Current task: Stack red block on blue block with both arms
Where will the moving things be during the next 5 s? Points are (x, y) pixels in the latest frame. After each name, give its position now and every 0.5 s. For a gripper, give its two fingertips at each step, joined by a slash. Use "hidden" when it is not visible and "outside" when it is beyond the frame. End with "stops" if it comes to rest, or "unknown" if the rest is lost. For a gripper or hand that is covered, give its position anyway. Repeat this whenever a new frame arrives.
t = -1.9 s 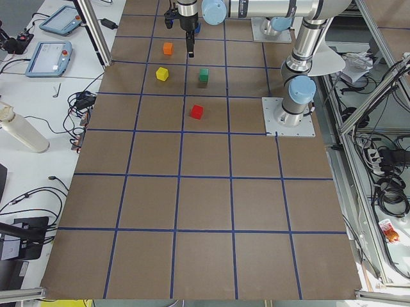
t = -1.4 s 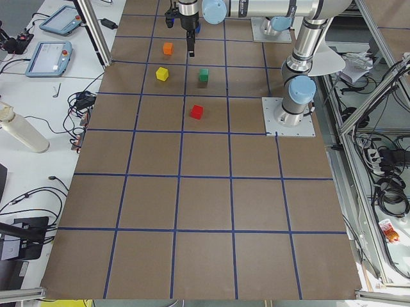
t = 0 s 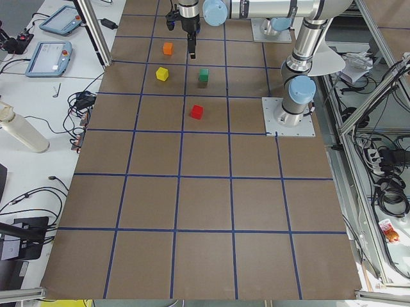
robot's left gripper: (193, 58)/(194, 46) (193, 58)/(194, 46) (194, 58)/(195, 46) (194, 58)/(195, 46) (194, 59)/(195, 47) (193, 74)/(194, 61) (194, 95)/(196, 82) (198, 110)/(202, 97) (200, 115)/(205, 102) (198, 119)/(204, 106) (197, 119)/(201, 112)

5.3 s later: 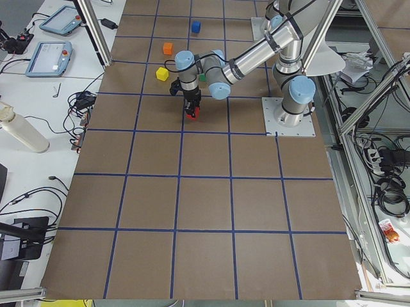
red block: (193, 113) (191, 96) (189, 79) (187, 63) (189, 60) (191, 59) stops
robot's left gripper: (194, 117)/(198, 110) (185, 98)/(188, 91) (185, 77)/(186, 70) (189, 65)/(190, 58) (192, 62)/(192, 55) (194, 62)/(194, 56) (194, 63)/(195, 55) (192, 61)/(193, 51) (188, 58)/(189, 48) (184, 62)/(187, 51) (182, 66)/(186, 54)
robot's right gripper: outside outside outside outside outside outside outside outside outside (197, 2)/outside (193, 16)/(194, 8)

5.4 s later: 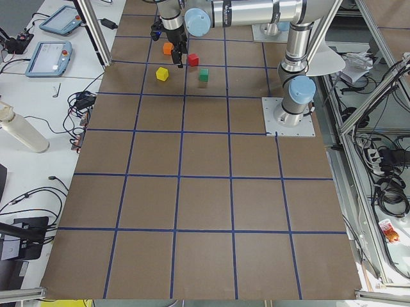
robot's right gripper: (190, 29)/(190, 21) (190, 43)/(187, 35) (190, 54)/(187, 46) (191, 61)/(187, 53) (193, 64)/(190, 56) (195, 64)/(192, 59) (193, 63)/(191, 58) (190, 51)/(188, 46) (188, 27)/(187, 22) (187, 13)/(187, 8) (188, 12)/(189, 7)

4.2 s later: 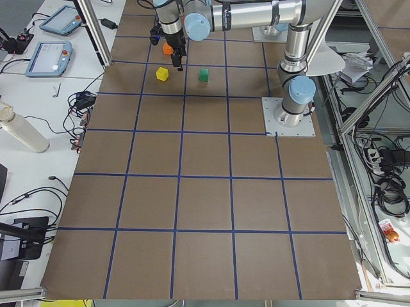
robot's left gripper: (181, 71)/(184, 57) (182, 71)/(185, 58) (183, 72)/(185, 59) (183, 73)/(186, 59) (183, 73)/(186, 59) (183, 73)/(186, 59) (183, 73)/(186, 59) (183, 73)/(185, 59) (183, 73)/(185, 59) (183, 67)/(184, 54) (186, 61)/(186, 49)
robot's right gripper: (188, 21)/(187, 16) (187, 11)/(188, 6) (189, 12)/(190, 7) (190, 17)/(191, 12) (191, 19)/(193, 15) (194, 22)/(197, 17) (195, 22)/(197, 17) (194, 22)/(197, 15) (192, 18)/(196, 9) (188, 3)/outside outside

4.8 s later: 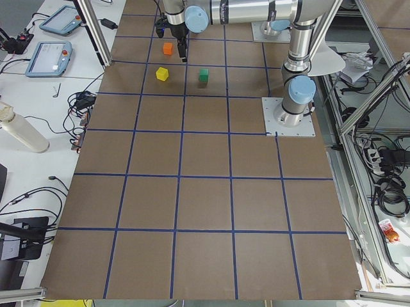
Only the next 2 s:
robot's left gripper: (185, 62)/(185, 49) (186, 62)/(186, 49) (189, 58)/(190, 46) (192, 52)/(193, 39) (192, 49)/(193, 36)

